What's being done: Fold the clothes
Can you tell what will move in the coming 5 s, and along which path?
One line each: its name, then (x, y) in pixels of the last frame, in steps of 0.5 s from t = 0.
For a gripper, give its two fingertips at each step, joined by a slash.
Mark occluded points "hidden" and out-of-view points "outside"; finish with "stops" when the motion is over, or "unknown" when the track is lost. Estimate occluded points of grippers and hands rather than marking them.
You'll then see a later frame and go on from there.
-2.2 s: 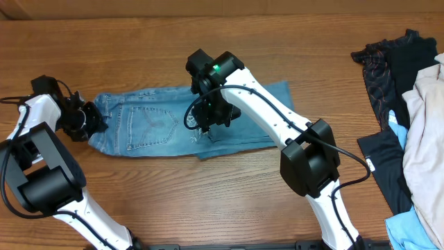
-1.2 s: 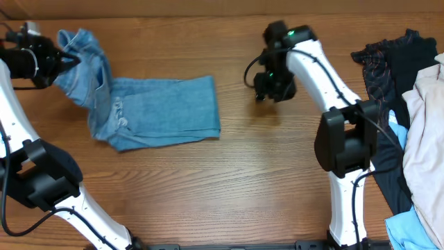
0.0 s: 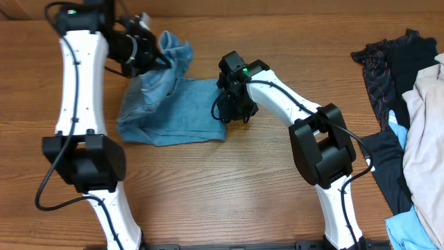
blue denim jeans: (171, 102) (174, 105) (178, 106) (176, 109) (174, 109) (173, 108) (173, 111) (181, 116) (185, 117) (183, 121) (181, 129)
robot's left gripper: (170, 66)/(171, 66) (185, 73)/(185, 73) (197, 72)/(198, 72) (197, 82)/(206, 79) (171, 75)/(178, 72) (119, 103)/(125, 100) (131, 137)/(137, 135) (154, 151)/(155, 150) (134, 71)/(148, 68) (142, 98)/(154, 95) (140, 139)/(145, 137)
robot's right gripper: (223, 122)/(236, 118) (223, 122)/(237, 118) (224, 123)/(237, 119) (224, 124)/(237, 120) (231, 123)/(246, 120) (200, 79)/(210, 77) (204, 110)/(213, 111) (212, 95)/(226, 92) (231, 65)/(243, 63) (209, 115)/(219, 115) (213, 127)/(224, 125)

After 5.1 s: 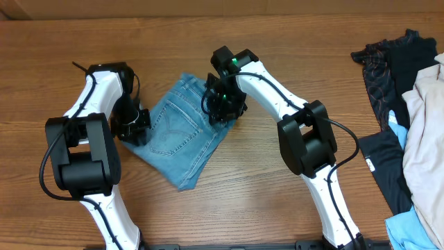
blue denim jeans: (180, 130) (185, 125) (169, 126) (141, 127) (113, 129) (79, 121) (65, 117) (65, 118) (60, 120) (54, 121) (49, 123)
robot's left gripper: (140, 144)/(145, 142) (136, 130)/(148, 126) (155, 93)/(176, 91) (182, 105)/(183, 104) (115, 114)/(116, 113) (22, 101)/(26, 97) (26, 107)/(50, 85) outside/(31, 94) (85, 77)/(93, 73) (130, 134)/(131, 134) (99, 159)/(99, 159)
robot's right gripper: (213, 123)/(224, 120) (237, 84)/(250, 80) (282, 61)/(317, 60) (294, 58)/(330, 61) stops

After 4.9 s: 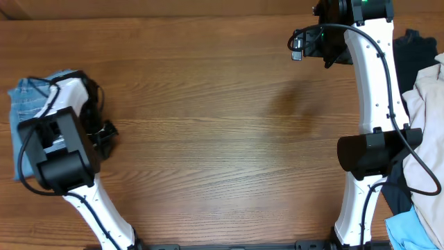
blue denim jeans: (50, 123) (47, 121) (46, 121) (45, 119) (43, 111) (47, 102) (49, 96) stops
robot's left gripper: (107, 157)/(107, 157) (79, 138)/(79, 138) (45, 171)/(45, 171) (38, 168)/(38, 168) (33, 152)/(33, 152) (38, 146)/(44, 135) (41, 94)/(71, 73) (105, 104)/(139, 94) (101, 137)/(138, 125) (92, 161)/(133, 151) (95, 172)/(135, 162)
robot's right gripper: (295, 58)/(331, 61) (295, 58)/(331, 61) (295, 58)/(331, 61) (295, 58)/(331, 61) (295, 58)/(331, 61) (295, 58)/(331, 61) (294, 56)/(331, 60) (291, 49)/(325, 53) (337, 64)/(373, 77) (333, 107)/(370, 114) (330, 145)/(367, 151)

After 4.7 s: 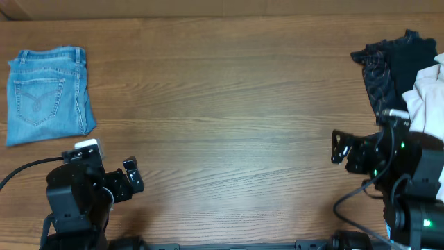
robot's left gripper: (93, 169)/(134, 158) (95, 173)/(135, 162) (94, 173)/(135, 162) (95, 173)/(135, 162) (95, 173)/(135, 162) (95, 173)/(135, 162) (95, 173)/(135, 162) (95, 173)/(135, 162) (104, 174)/(143, 166) (113, 151)/(149, 146) (112, 148)/(150, 146)
robot's right gripper: (332, 133)/(370, 138) (330, 145)/(367, 151) (327, 147)/(366, 150) (306, 148)/(342, 138) (312, 142)/(348, 139) stops

